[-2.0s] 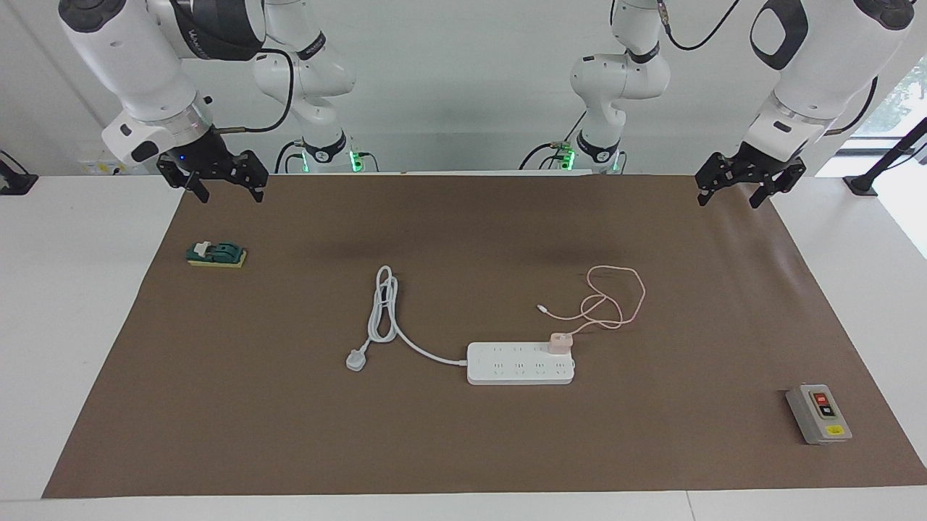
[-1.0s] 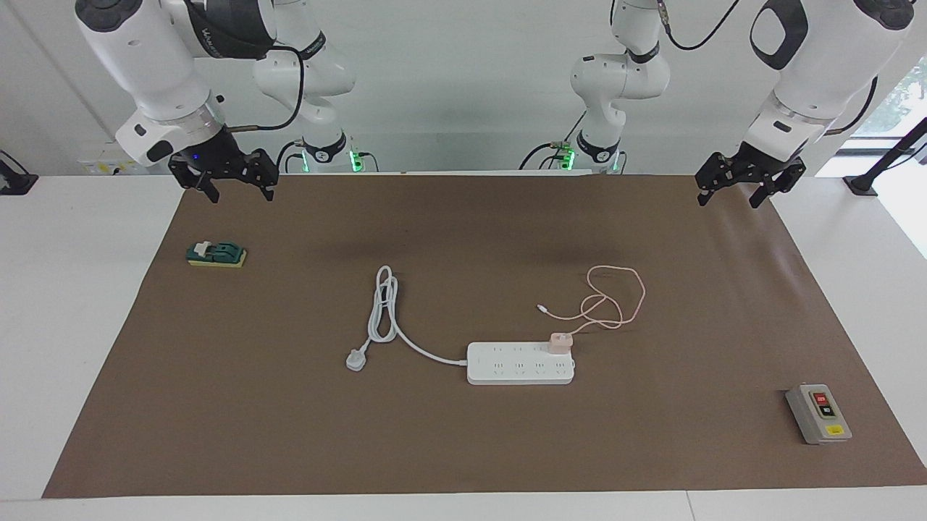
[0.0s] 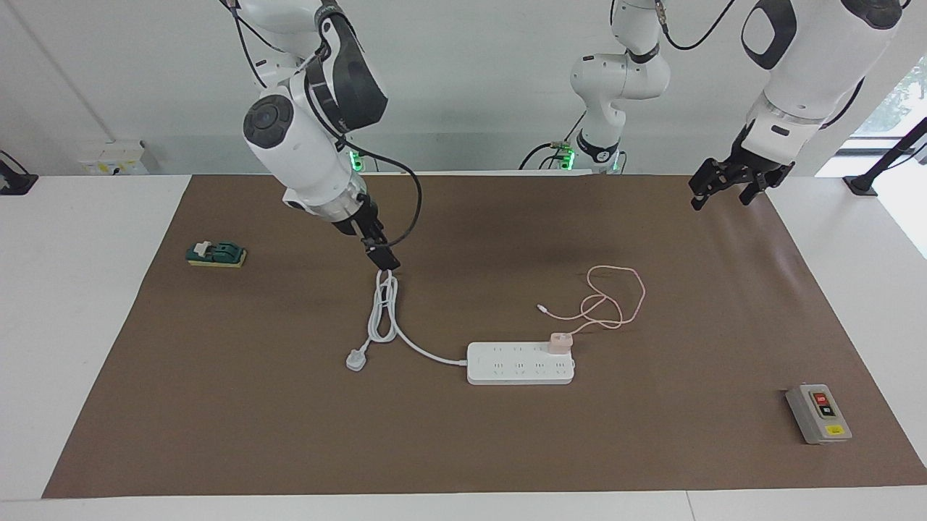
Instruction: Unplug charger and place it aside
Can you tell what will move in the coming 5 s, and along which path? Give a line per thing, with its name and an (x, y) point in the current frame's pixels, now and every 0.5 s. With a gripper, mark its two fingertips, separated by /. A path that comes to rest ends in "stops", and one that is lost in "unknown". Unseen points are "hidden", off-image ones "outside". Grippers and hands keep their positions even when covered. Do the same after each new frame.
robot's left gripper: (699, 206)/(744, 201) (675, 218)/(700, 195) (621, 254)/(627, 219) (594, 309)/(590, 271) (583, 339)/(576, 300) (572, 355)/(566, 315) (565, 355)/(560, 316) (568, 358)/(563, 320) (568, 361)/(563, 325) (562, 353)/(561, 340) (562, 353)/(561, 340)
robot's right gripper: (379, 231)/(394, 265) (435, 276)/(433, 318) (464, 317)/(464, 357) (472, 328)/(479, 366) (480, 331)/(488, 368) (475, 337)/(483, 373) (474, 340)/(481, 376) (473, 341)/(480, 377) (471, 347)/(477, 383) stops

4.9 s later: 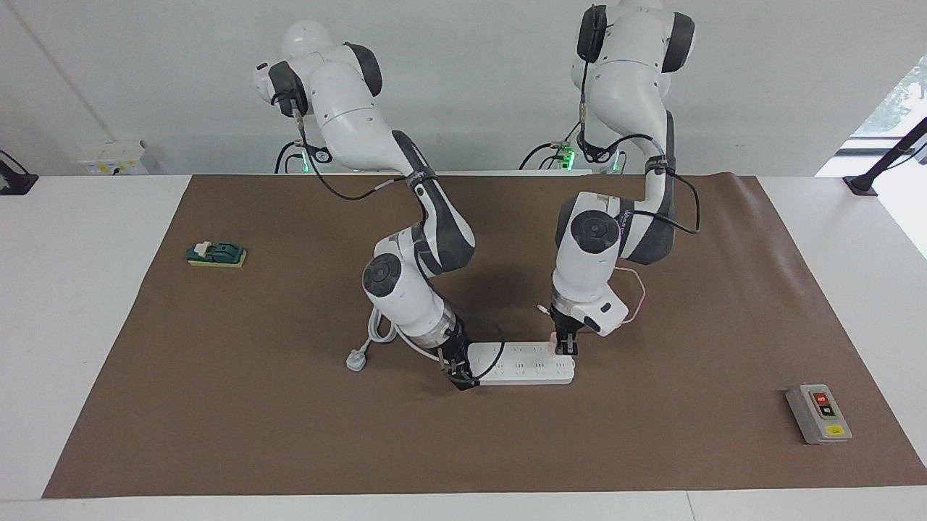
pink charger with cable: (561, 343) (561, 343) (565, 334) (573, 310) (604, 287) (657, 270) (669, 272) (663, 264) (652, 255) stops
robot's left gripper: (562, 353)/(561, 340) (562, 353)/(561, 340) (568, 343)/(566, 330) (576, 322)/(577, 309) (598, 291)/(607, 282) (648, 271)/(660, 266) (667, 275)/(680, 273) (653, 263)/(664, 263) (645, 255)/(655, 254) (638, 258)/(649, 258) (642, 259)/(674, 260)
robot's right gripper: (470, 349)/(475, 383) (470, 349)/(475, 383) (470, 349)/(475, 383) (470, 349)/(476, 384) (472, 344)/(477, 381) (431, 321)/(434, 361) (328, 289)/(356, 313) (249, 247)/(297, 254) (220, 225)/(274, 225) (230, 211)/(282, 211) (230, 219)/(282, 218)

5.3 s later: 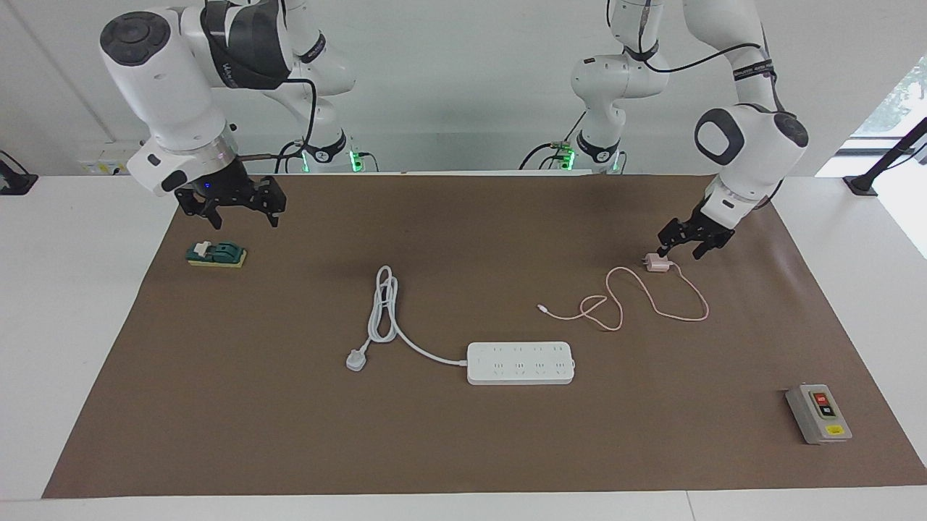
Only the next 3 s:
robot's left gripper: (662, 256)/(695, 257) (705, 247)/(742, 245) (728, 216)/(768, 210) (706, 201)/(751, 198) (703, 199)/(748, 197) (698, 203)/(745, 203) (696, 203)/(743, 204)
robot's right gripper: (222, 225)/(274, 223) (205, 227)/(257, 225) (208, 224)/(260, 222) (199, 225)/(251, 223) (183, 225)/(236, 221) (182, 224)/(236, 219) (178, 215)/(232, 211)

